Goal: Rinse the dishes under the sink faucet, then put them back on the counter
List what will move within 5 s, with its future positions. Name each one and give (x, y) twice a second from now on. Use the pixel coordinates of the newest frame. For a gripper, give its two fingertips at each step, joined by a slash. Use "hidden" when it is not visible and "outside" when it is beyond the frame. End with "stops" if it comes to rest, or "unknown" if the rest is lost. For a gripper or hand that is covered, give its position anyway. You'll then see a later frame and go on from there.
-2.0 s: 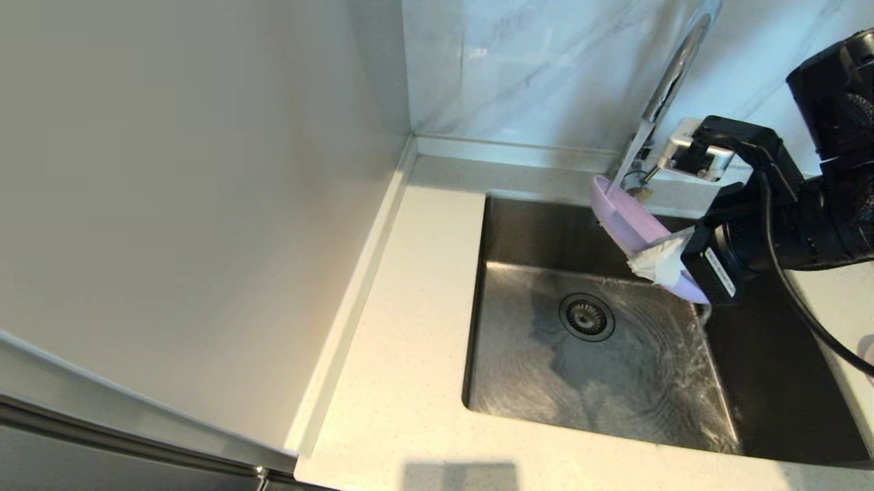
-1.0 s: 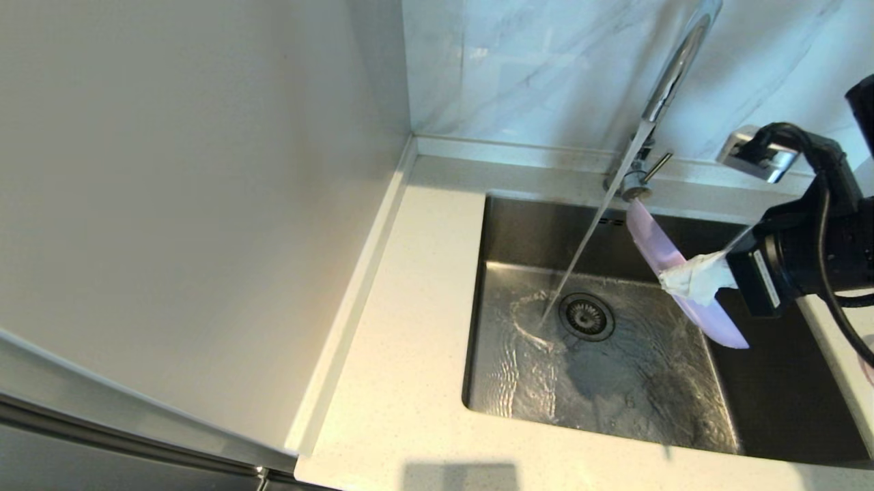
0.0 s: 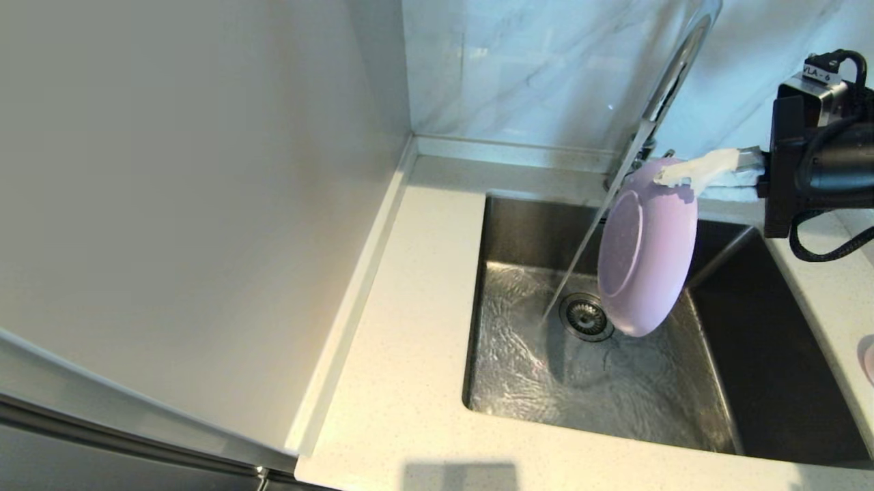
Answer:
purple plate: (647, 247) (628, 259) (619, 263) (661, 255) (716, 243) (824, 257) (834, 233) (837, 231) (837, 228) (840, 222) (842, 216)
robot's right gripper: (655, 184)/(655, 187) (629, 204)/(630, 206) (620, 210)/(621, 212) (642, 208)/(643, 210) (717, 173)/(718, 175) (784, 247)/(787, 247) (785, 233)/(788, 232) (770, 238)/(773, 237) (763, 236)/(766, 235) (768, 231)/(770, 231) (775, 223)/(778, 222)

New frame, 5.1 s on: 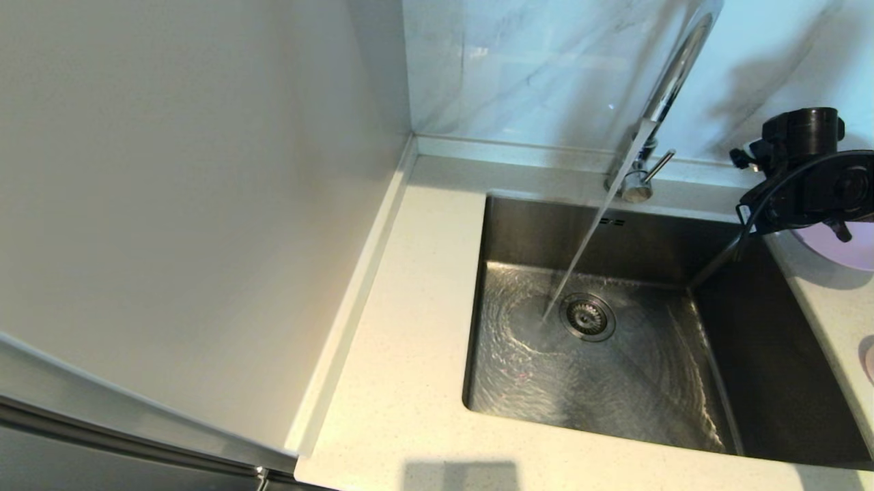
purple plate: (843, 214) (856, 189) (858, 192) (846, 215) (836, 227) (829, 232) (819, 238) stops
robot's right gripper: (780, 218)/(783, 217) (795, 201)/(798, 200) (788, 213)/(791, 212) (780, 232)/(783, 231) (776, 243)/(779, 242) (771, 245)/(773, 244) (758, 251)/(781, 242) (750, 253)/(801, 235) (775, 236)/(848, 216) (841, 207)/outside outside

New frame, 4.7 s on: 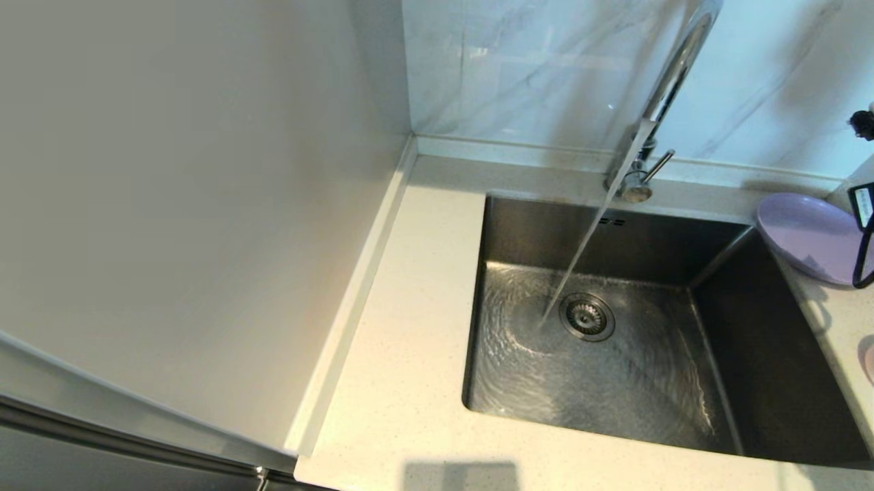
robot's right gripper: outside (871, 248)/(873, 248) (776, 235)/(778, 236) (703, 212)/(703, 214) (679, 196)/(679, 198) (665, 184)/(665, 185) (662, 168)/(662, 169) (663, 165)/(663, 166) (662, 165)/(663, 166) (669, 173)/(669, 174) (756, 226)/(757, 228)

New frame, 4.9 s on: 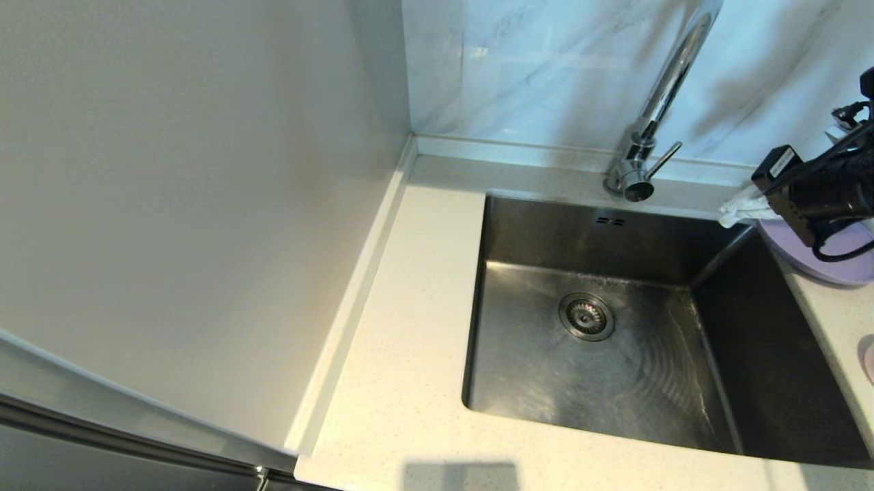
robot's right gripper: (725, 213)/(726, 214) (862, 233)/(864, 234) outside outside outside outside outside outside outside outside outside

